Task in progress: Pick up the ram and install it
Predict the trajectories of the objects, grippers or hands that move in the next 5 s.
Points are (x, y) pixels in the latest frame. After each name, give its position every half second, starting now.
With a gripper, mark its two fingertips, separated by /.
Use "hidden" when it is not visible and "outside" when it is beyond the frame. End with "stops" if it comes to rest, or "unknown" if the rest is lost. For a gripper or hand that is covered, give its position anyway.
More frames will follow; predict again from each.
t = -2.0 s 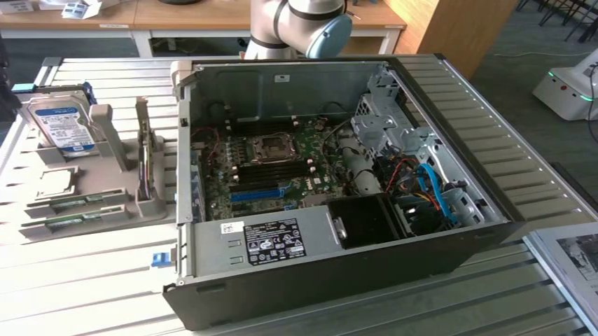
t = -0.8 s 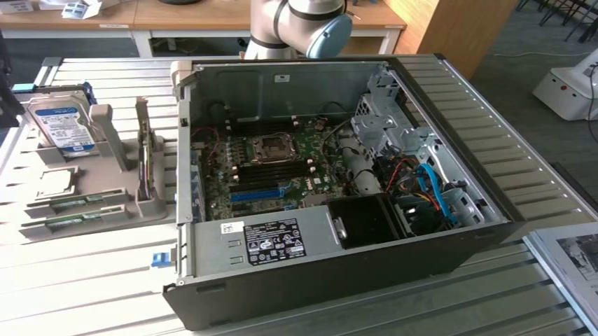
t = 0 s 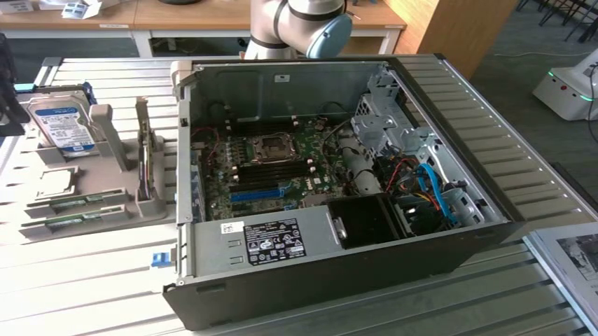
black two-finger gripper: (16, 135)/(21, 122) (19, 140)/(25, 127) (22, 145)/(27, 132) (25, 149)/(30, 136) (28, 154)/(34, 141) (32, 158)/(37, 145) (35, 162)/(40, 149) (38, 166)/(42, 153) (41, 169)/(45, 157) (44, 173)/(48, 161) (46, 176)/(50, 163)

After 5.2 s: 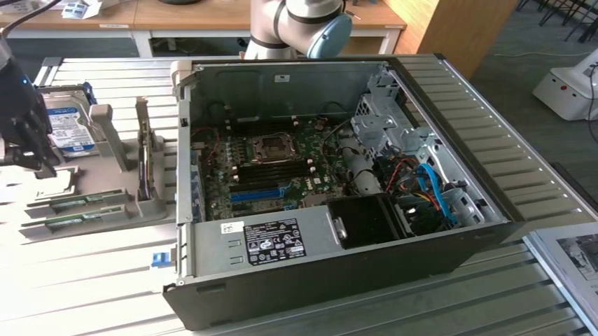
black two-finger gripper: (47, 177)/(50, 164) (48, 180)/(52, 167) (49, 182)/(53, 169) (49, 184)/(53, 170) (48, 186)/(52, 172) (48, 187)/(52, 174) (47, 190)/(51, 176) (47, 192)/(50, 178) (46, 195)/(50, 181) (45, 197)/(49, 183) (45, 200)/(49, 185)

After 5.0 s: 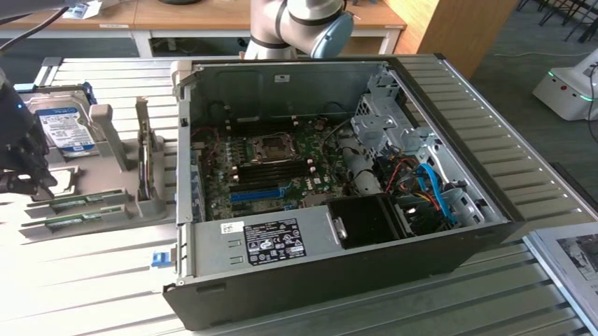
black two-finger gripper: (45, 200)/(49, 185) (44, 201)/(48, 187) (44, 203)/(47, 189) (43, 205)/(47, 191) (43, 206)/(47, 191) (44, 208)/(48, 193) (47, 211)/(50, 196) (49, 214)/(52, 199) (50, 217)/(54, 202) (53, 220)/(57, 205) (57, 225)/(60, 210)

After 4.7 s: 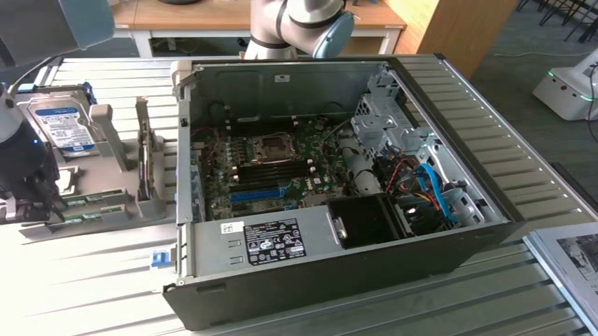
black two-finger gripper: (55, 222)/(58, 207) (57, 225)/(60, 210) (58, 224)/(61, 209) (60, 223)/(63, 209) (62, 223)/(65, 208) (65, 222)/(68, 208) (70, 221)/(73, 207) (75, 220)/(78, 206) (81, 219)/(83, 205) stops

